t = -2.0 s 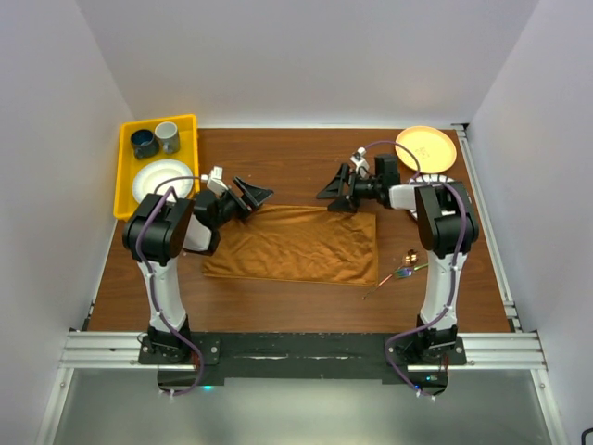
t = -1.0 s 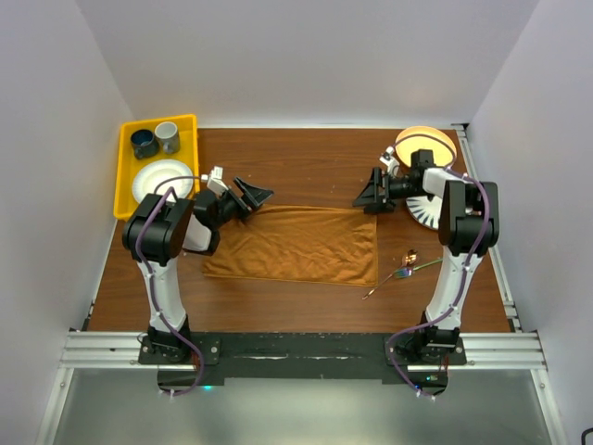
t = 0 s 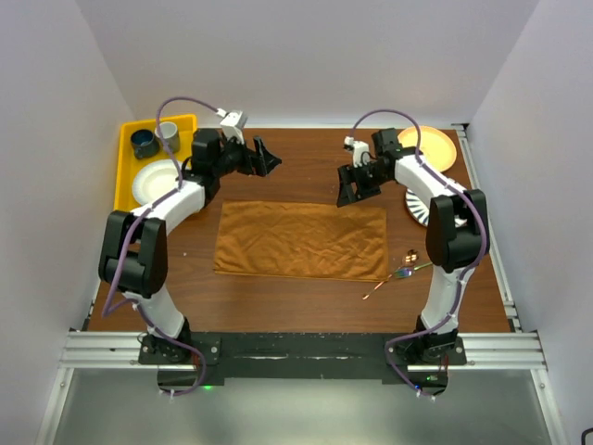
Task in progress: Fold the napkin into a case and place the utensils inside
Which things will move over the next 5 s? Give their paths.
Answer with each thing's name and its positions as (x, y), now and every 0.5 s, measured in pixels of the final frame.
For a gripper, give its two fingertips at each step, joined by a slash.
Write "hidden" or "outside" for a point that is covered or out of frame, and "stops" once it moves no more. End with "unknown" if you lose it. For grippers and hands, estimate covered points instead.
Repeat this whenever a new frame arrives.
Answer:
robot's left gripper: (259, 156)/(281, 161) (283, 203)/(295, 207) (299, 200)/(299, 200) (284, 197)/(300, 200) (292, 196)/(303, 192) (293, 194)/(305, 184) (298, 186)/(319, 186) (294, 190)/(318, 190) (277, 194)/(297, 187) (264, 193)/(280, 183) (249, 191)/(266, 180)

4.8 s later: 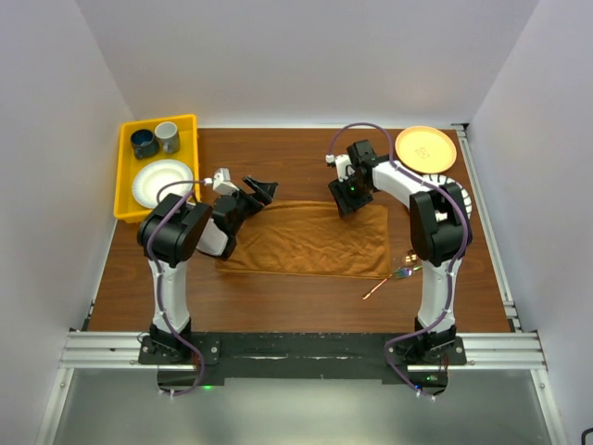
orange-brown cloth napkin: (304, 238) (305, 237) (305, 236) (305, 236) (305, 236) (302, 232) (299, 228) stops
robot's left gripper: (259, 193)/(275, 183) (251, 186)/(270, 180) (267, 153)/(292, 166) (240, 196)/(246, 205) (206, 243)/(209, 253) (205, 246)/(206, 256) (208, 251)/(209, 258) (217, 248)/(218, 257) stops
robot's right gripper: (342, 216)/(354, 210) (340, 217)/(355, 209) (337, 207)/(356, 196) (349, 210)/(361, 201) (343, 237)/(350, 230) (346, 249)/(351, 241) (341, 235)/(346, 227) (381, 243)/(387, 239) (380, 249)/(386, 247) stops

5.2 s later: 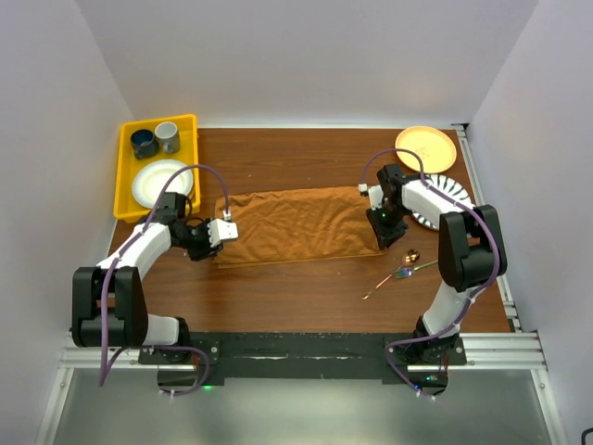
robot's left gripper: (215, 244)/(217, 254) (215, 245)/(217, 255) (214, 243)/(215, 253) (214, 249)/(214, 261) (219, 257)/(217, 268) (217, 261)/(217, 263) (217, 258)/(217, 258) (219, 259)/(219, 259) (218, 261)/(217, 269) (221, 204)/(226, 212) (243, 196)/(245, 198)
robot's right gripper: (381, 248)/(386, 246) (380, 250)/(383, 249) (382, 248)/(382, 248) (383, 246)/(383, 246) (383, 247)/(383, 247) (383, 247)/(383, 247) (383, 242)/(383, 242) (386, 239)/(386, 239) (382, 245)/(390, 242) (371, 221)/(378, 218) (358, 218)/(364, 216)

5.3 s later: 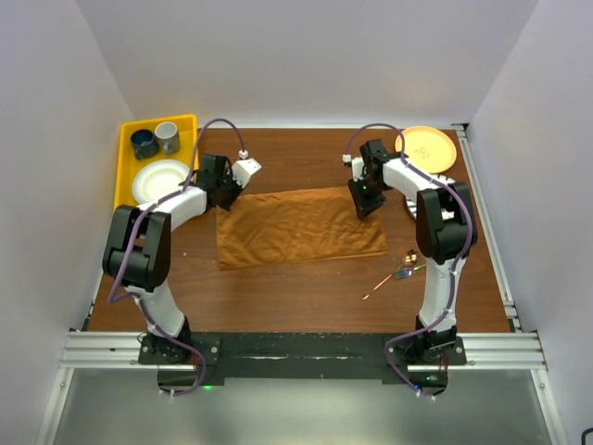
robot's left gripper: (232, 198)/(233, 199) (216, 199)/(221, 203) (230, 180)/(233, 184) (235, 196)/(237, 198) (223, 196)/(225, 198) (219, 193)/(224, 197) (211, 187)/(223, 194) (211, 199)/(224, 205) (211, 196)/(225, 201) (209, 194)/(223, 199) (206, 193)/(221, 198)
robot's right gripper: (360, 217)/(365, 215) (360, 217)/(365, 215) (360, 217)/(365, 215) (360, 217)/(365, 215) (360, 217)/(365, 215) (359, 217)/(365, 215) (358, 212)/(367, 209) (379, 213)/(389, 211) (376, 222)/(385, 220) (376, 223)/(380, 222) (376, 223)/(376, 223)

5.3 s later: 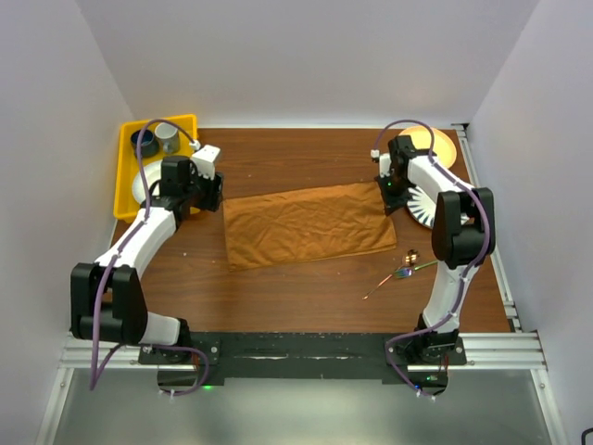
orange-brown cloth napkin: (309, 225) (297, 227) (283, 229) (301, 228) (321, 227) (314, 228) (310, 229) (306, 229) stops
robot's left gripper: (206, 192)/(221, 198) (201, 196)/(222, 203) (188, 196)/(209, 201) (190, 197)/(211, 203) (191, 196)/(216, 204) (191, 196)/(216, 205) (191, 196)/(216, 205) (232, 220)/(233, 220) (264, 225)/(264, 225) stops
robot's right gripper: (387, 214)/(387, 214) (343, 214)/(343, 214) (280, 231)/(280, 230) (302, 234)/(302, 234) (310, 221)/(310, 221) (295, 230)/(295, 230) (291, 228)/(291, 228) (286, 223)/(286, 223) (286, 223)/(286, 223) (285, 223)/(285, 223) (274, 222)/(275, 222)

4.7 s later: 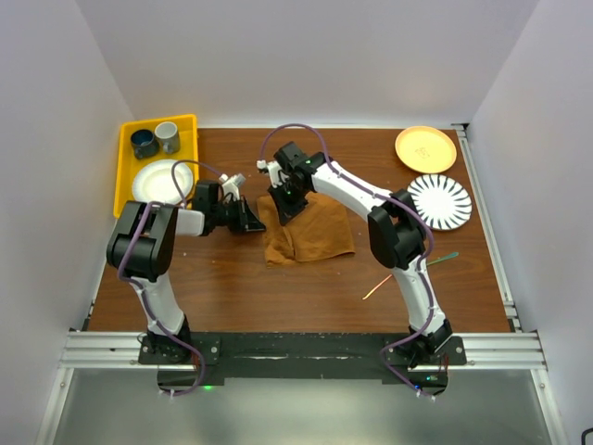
orange-brown cloth napkin: (305, 228) (304, 228) (303, 228) (301, 228) (299, 229) (290, 229) (292, 228) (304, 226) (308, 226) (303, 237) (295, 254)
robot's left gripper: (264, 227)/(264, 227) (264, 227)/(264, 227) (264, 227)/(264, 227) (264, 226)/(264, 226) (263, 226)/(264, 226) (232, 228)/(243, 225) (216, 201)/(230, 209) (247, 182)/(258, 197) (264, 195)/(272, 204) (258, 226)/(260, 229) (235, 220)/(245, 232)
robot's right gripper: (283, 224)/(283, 223) (274, 221)/(274, 221) (269, 224)/(269, 224) (264, 224)/(265, 224) (264, 227)/(265, 227) (259, 227)/(272, 219) (293, 237)/(302, 230) (324, 213)/(335, 203) (326, 200)/(340, 188) (318, 209)/(325, 202) (303, 226)/(310, 218)

